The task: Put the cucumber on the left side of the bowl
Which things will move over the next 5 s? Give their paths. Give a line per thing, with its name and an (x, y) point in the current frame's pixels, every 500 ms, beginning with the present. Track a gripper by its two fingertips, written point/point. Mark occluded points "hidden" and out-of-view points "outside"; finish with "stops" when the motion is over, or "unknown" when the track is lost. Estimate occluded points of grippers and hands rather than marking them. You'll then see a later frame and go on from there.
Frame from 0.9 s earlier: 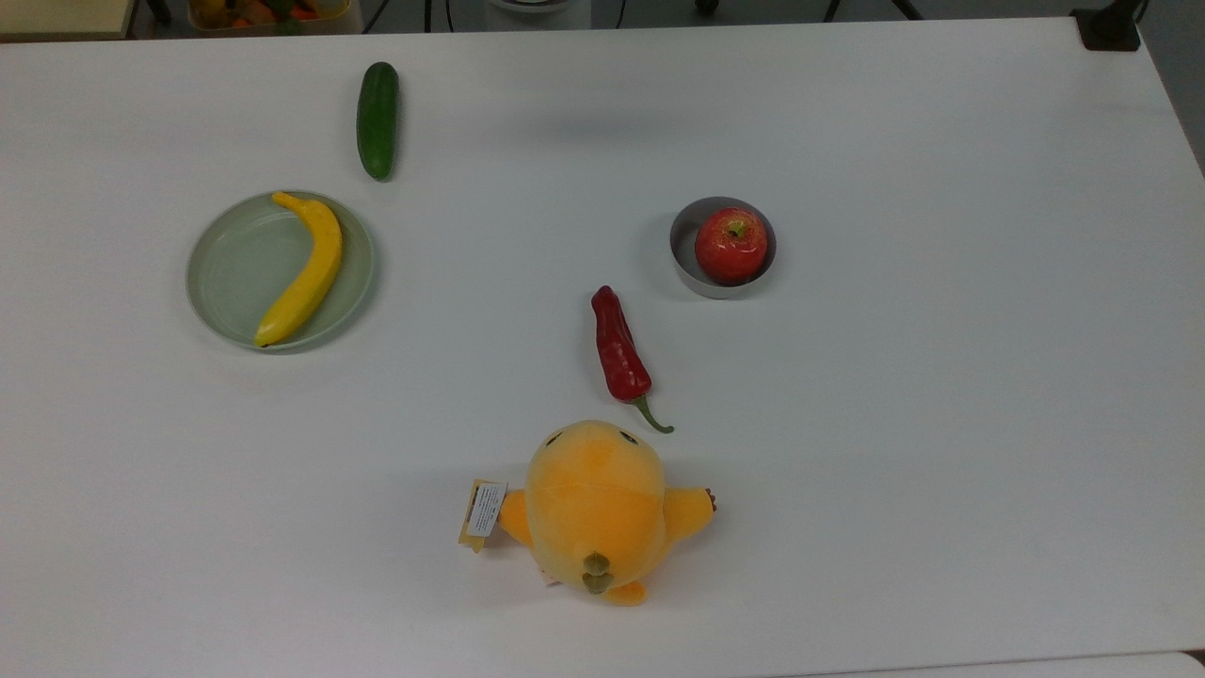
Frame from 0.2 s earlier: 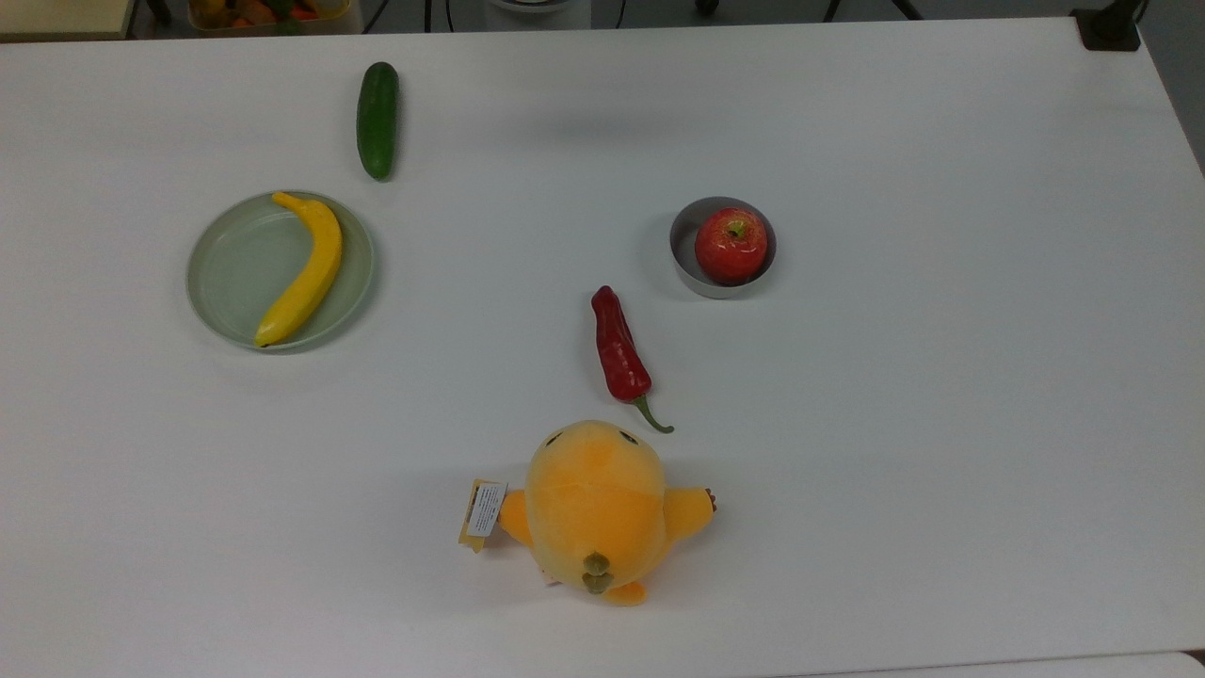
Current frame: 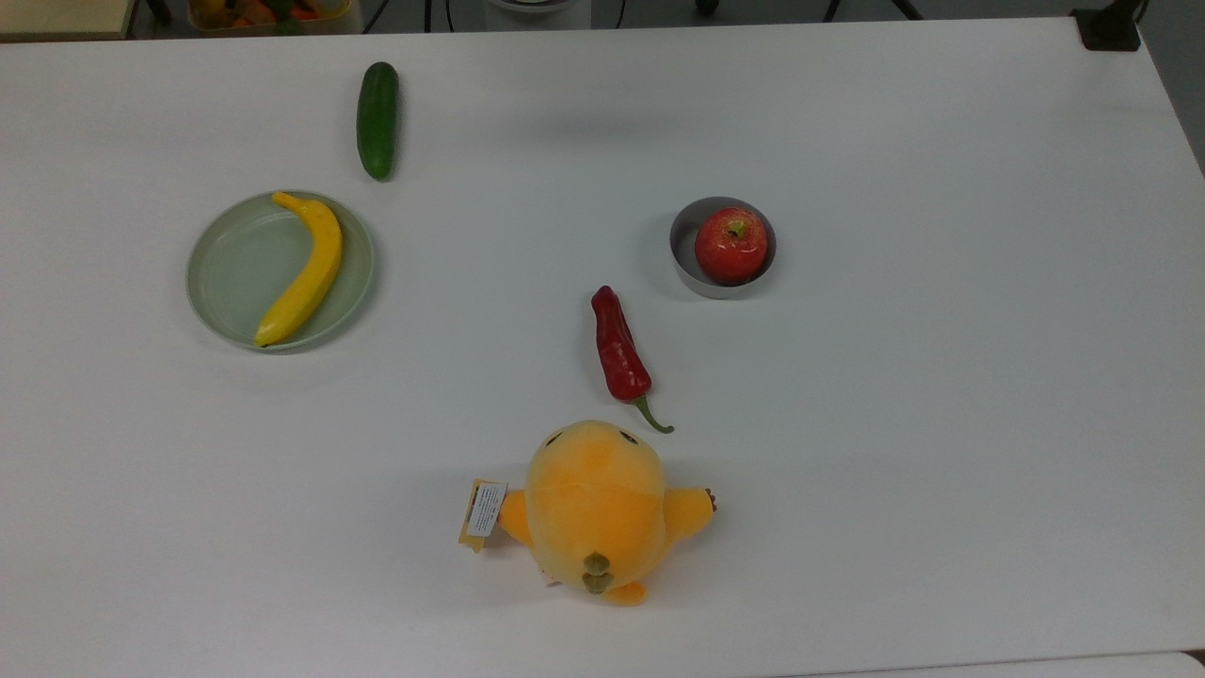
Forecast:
green cucumber: (378, 121) (378, 121) (378, 121) (378, 121) (378, 121) (378, 121) (378, 121) (377, 121) (388, 121) (470, 124) (584, 144)
black robot gripper: outside outside outside (347, 34)/(431, 33) (374, 79)/(462, 78) (341, 102)/(421, 102) (335, 113)/(409, 115) (354, 117)/(397, 117) (365, 117)/(409, 117) (444, 123)/(494, 118) (557, 142)/(611, 133)

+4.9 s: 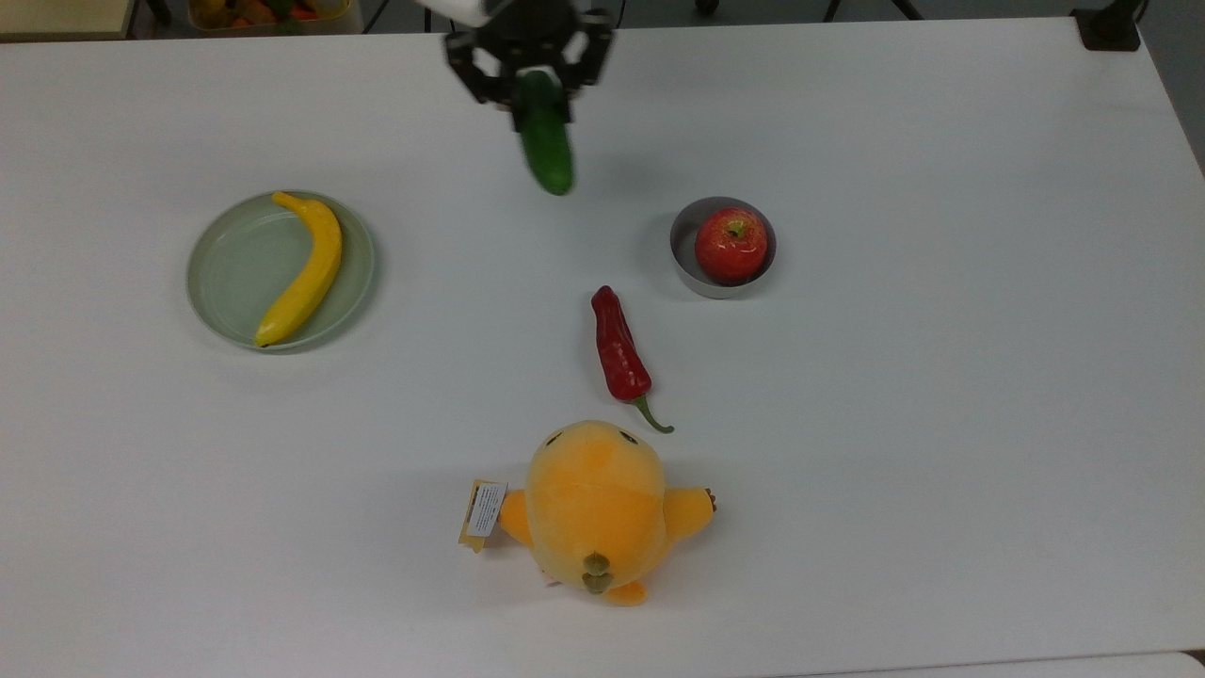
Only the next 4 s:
green cucumber: (542, 132) (690, 175) (826, 222) (831, 254) (829, 274) stops
black robot gripper: (516, 130)/(570, 122) (662, 173)/(715, 161) (798, 220)/(849, 205) (804, 250)/(853, 237) (803, 269)/(850, 257) (793, 275)/(848, 260) (783, 279)/(860, 255) (795, 263)/(883, 239) (765, 175)/(867, 155)

